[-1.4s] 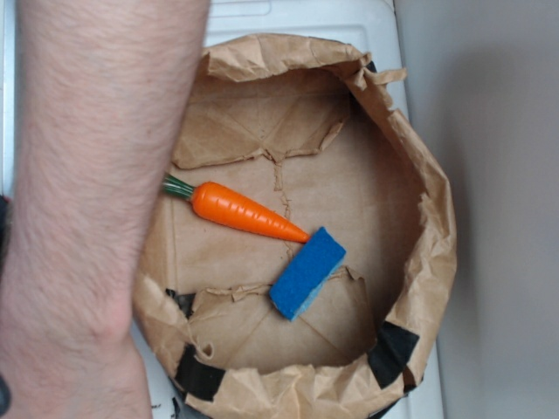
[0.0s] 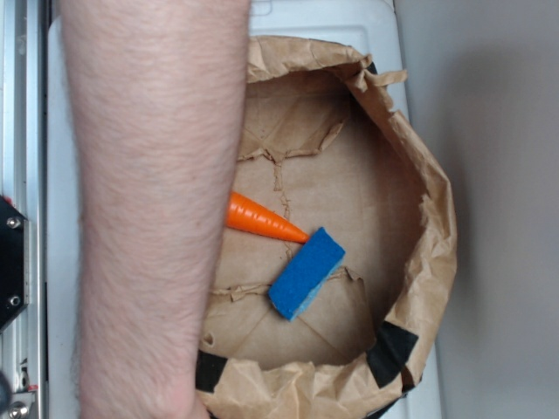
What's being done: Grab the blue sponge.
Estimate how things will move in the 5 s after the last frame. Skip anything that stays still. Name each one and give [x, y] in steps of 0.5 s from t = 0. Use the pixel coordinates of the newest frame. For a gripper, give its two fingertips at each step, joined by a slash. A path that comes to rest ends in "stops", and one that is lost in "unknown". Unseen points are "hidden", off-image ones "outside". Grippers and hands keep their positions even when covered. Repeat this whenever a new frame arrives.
black robot gripper: outside outside outside outside outside outside outside [197, 306]/[271, 371] [271, 284]/[345, 349] [271, 284]/[345, 349] [253, 255]/[322, 311]

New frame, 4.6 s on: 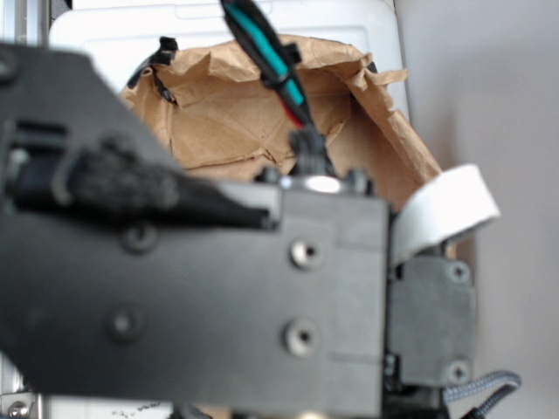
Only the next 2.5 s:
blue sponge: hidden hidden [307, 273] [307, 274] [327, 255] [367, 214]
black robot gripper: [271, 284]/[345, 349] [249, 247]/[316, 302] [276, 244]/[333, 292] [284, 261]/[327, 296] [305, 241]/[344, 270] [344, 195]/[390, 228]

